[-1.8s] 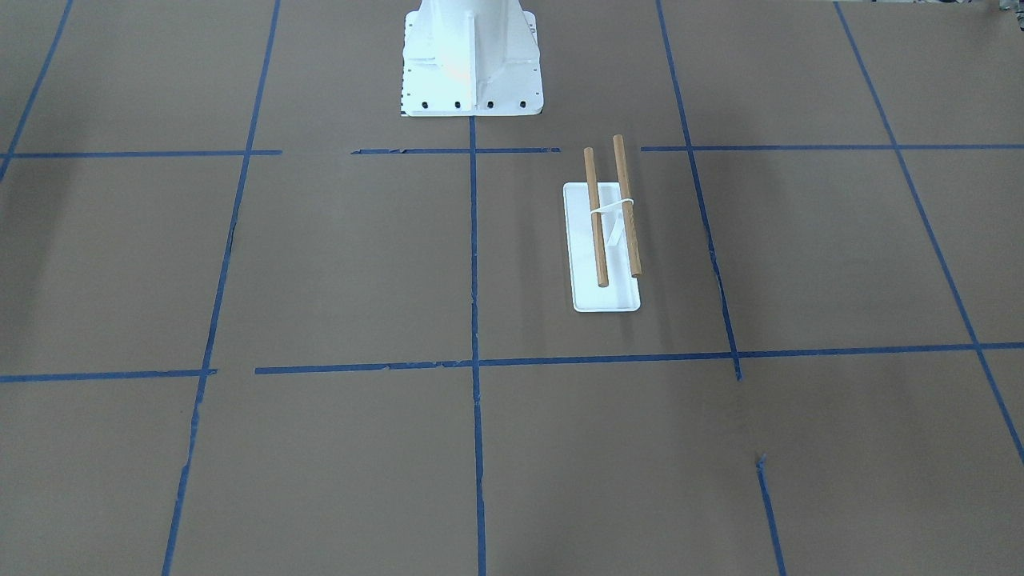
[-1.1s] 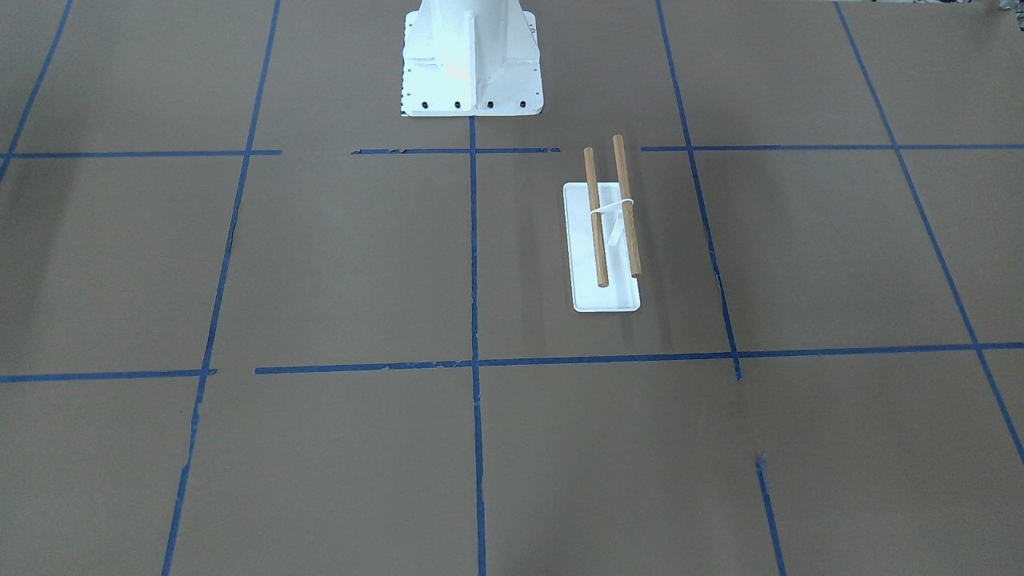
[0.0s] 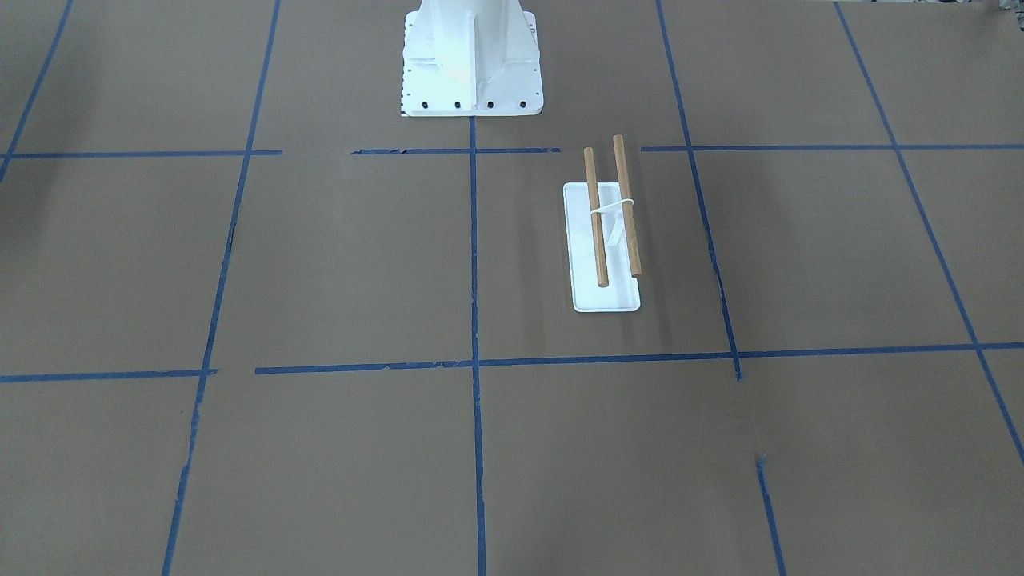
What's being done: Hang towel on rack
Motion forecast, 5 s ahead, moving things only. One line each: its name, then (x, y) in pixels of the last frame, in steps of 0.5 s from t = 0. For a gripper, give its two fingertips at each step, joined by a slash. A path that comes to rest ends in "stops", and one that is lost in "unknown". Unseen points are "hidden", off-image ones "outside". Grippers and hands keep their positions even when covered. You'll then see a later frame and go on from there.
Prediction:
purple towel: hidden hidden hidden hidden hidden (25, 287) (135, 284) (244, 281) (341, 268) (403, 246) (423, 239)
robot's left gripper: outside outside outside outside outside outside (987, 269)/(918, 248) (757, 243)/(701, 236) (591, 218)/(538, 228) (534, 214)/(485, 233) (515, 220)/(479, 237)
robot's right gripper: outside outside outside outside outside outside (38, 265)/(36, 267) (204, 251)/(202, 253) (313, 228)/(311, 230) (383, 202)/(381, 204) (405, 192)/(403, 194)

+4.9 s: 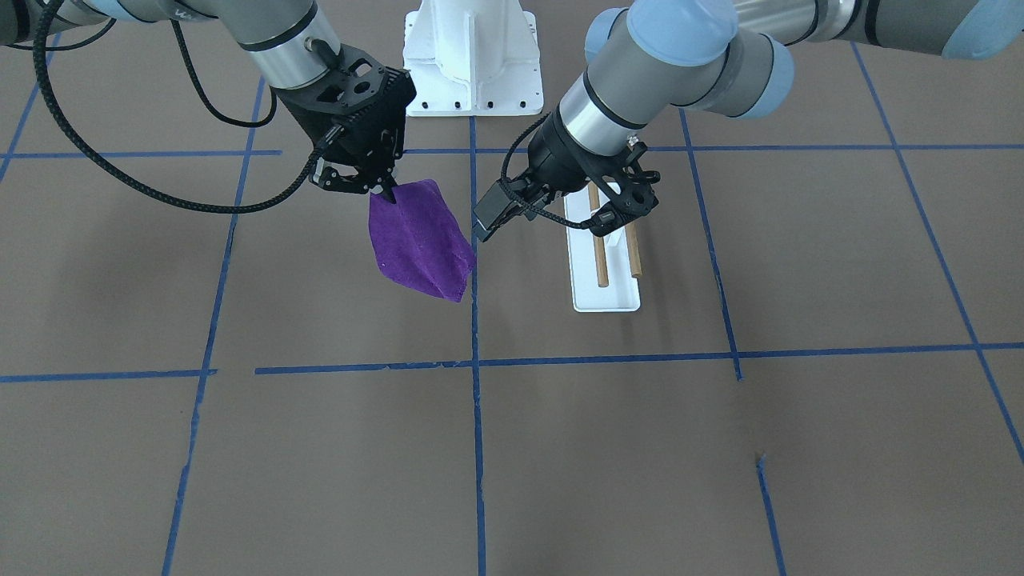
purple towel: (421, 240) (441, 229) (460, 239) (479, 253) (499, 265) (539, 253) (580, 240) (620, 228) (613, 227) stops
robot's left gripper: (517, 219)/(478, 236) (511, 224)/(478, 239) (505, 228)/(479, 239) (490, 231)/(489, 232) (494, 228)/(493, 228) (546, 212)/(545, 213) (618, 207)/(617, 207) (703, 223)/(702, 223) (724, 229)/(710, 226) (810, 235)/(754, 221) (1016, 247)/(944, 228)
robot's right gripper: (403, 193)/(401, 195) (418, 183)/(416, 185) (423, 178)/(421, 180) (423, 178)/(421, 180) (427, 169)/(404, 192) (367, 193)/(307, 229) (247, 250)/(176, 283) (83, 286)/(5, 328) (6, 289)/outside outside outside

